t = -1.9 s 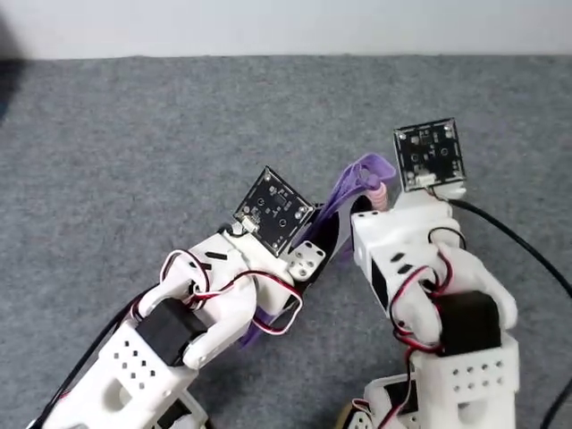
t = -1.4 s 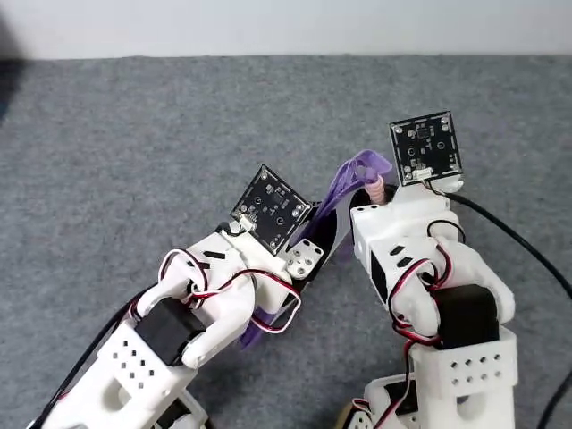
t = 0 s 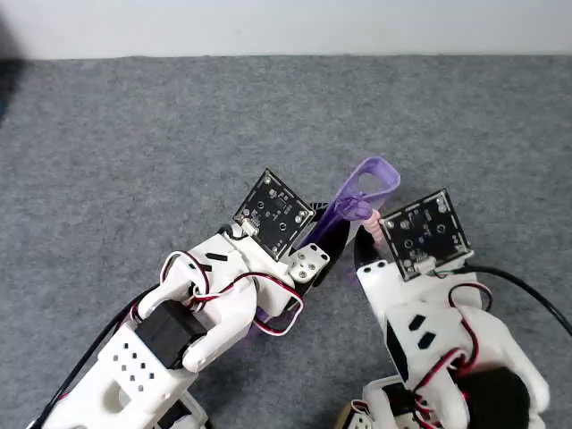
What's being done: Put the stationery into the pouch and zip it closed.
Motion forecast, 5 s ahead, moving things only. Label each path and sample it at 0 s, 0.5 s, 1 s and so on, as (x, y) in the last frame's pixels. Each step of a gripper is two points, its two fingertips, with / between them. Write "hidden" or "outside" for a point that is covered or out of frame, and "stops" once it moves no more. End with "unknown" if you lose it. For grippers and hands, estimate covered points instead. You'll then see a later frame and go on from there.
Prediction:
translucent purple zip pouch: (313, 254) (308, 255) (302, 255) (307, 264) (321, 278) (314, 269) (327, 254) (315, 254) (303, 255) (291, 262) (282, 267)
green and white glue stick: hidden hidden hidden hidden (291, 290) (278, 286) (293, 285) hidden hidden hidden hidden
white and cream pen: hidden hidden hidden hidden (331, 304) (324, 288) (329, 284) hidden hidden hidden hidden
pale yellow pen: hidden hidden hidden hidden (321, 313) (308, 290) hidden hidden hidden hidden hidden
left gripper: (341, 206)/(349, 216) (335, 207)/(342, 216) (329, 209)/(335, 216) (308, 193)/(313, 199) (271, 161)/(276, 165) (262, 166)/(274, 174) (251, 198)/(297, 228) (257, 206)/(300, 234) (262, 214)/(303, 240) (281, 218)/(307, 236) (296, 220)/(314, 234)
right gripper: (364, 225)/(382, 220) (378, 213)/(396, 208) (392, 200)/(409, 196) (419, 204)/(434, 201) (450, 220)/(465, 216) (422, 187)/(438, 179) (378, 168)/(400, 147) (345, 190)/(362, 166) (313, 212)/(324, 185) (331, 203)/(345, 178) (347, 196)/(363, 171)

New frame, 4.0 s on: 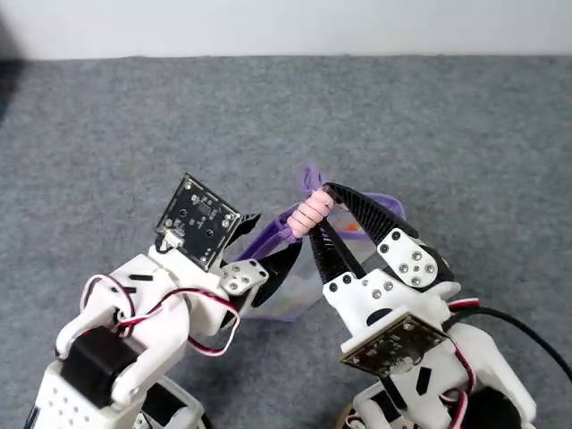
translucent purple zip pouch: (303, 255) (291, 262) (282, 267) (284, 263) (282, 262) (278, 262) (275, 261) (272, 260) stops
left gripper: (262, 214)/(303, 240) (281, 218)/(307, 236) (296, 220)/(314, 234) (294, 217)/(321, 239) (291, 220)/(308, 234) (287, 221)/(297, 229) (280, 217)/(290, 224) (275, 214)/(285, 220) stops
right gripper: (313, 212)/(324, 185) (331, 203)/(345, 178) (347, 196)/(363, 171) (356, 193)/(372, 169) (363, 195)/(382, 172) (368, 207)/(395, 185) (367, 233)/(412, 213) (348, 232)/(399, 212) (319, 212)/(362, 190) (311, 214)/(353, 190) (301, 199)/(337, 178)

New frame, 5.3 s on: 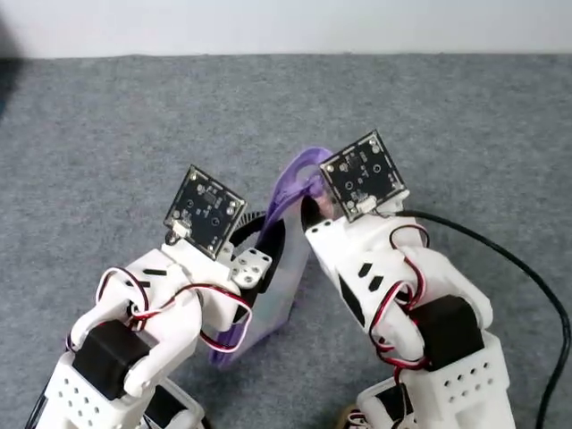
translucent purple zip pouch: (269, 261) (262, 261) (251, 271) (274, 260) (297, 249) (313, 247) (316, 252) stops
left gripper: (273, 213)/(283, 219) (272, 213)/(282, 218) (267, 215)/(276, 222) (247, 214)/(262, 220) (227, 212)/(248, 218) (190, 210)/(220, 215) (154, 222)/(185, 224) (158, 253)/(171, 254) (165, 279)/(170, 280) (163, 293)/(170, 295) (161, 295)/(168, 298)
right gripper: (307, 196)/(331, 183) (317, 183)/(334, 174) (334, 171)/(349, 165) (357, 180)/(371, 176) (380, 189)/(393, 186) (399, 206)/(419, 205) (403, 237)/(431, 237) (393, 270)/(412, 272) (387, 294)/(401, 297) (386, 313)/(397, 313) (385, 316)/(396, 316)

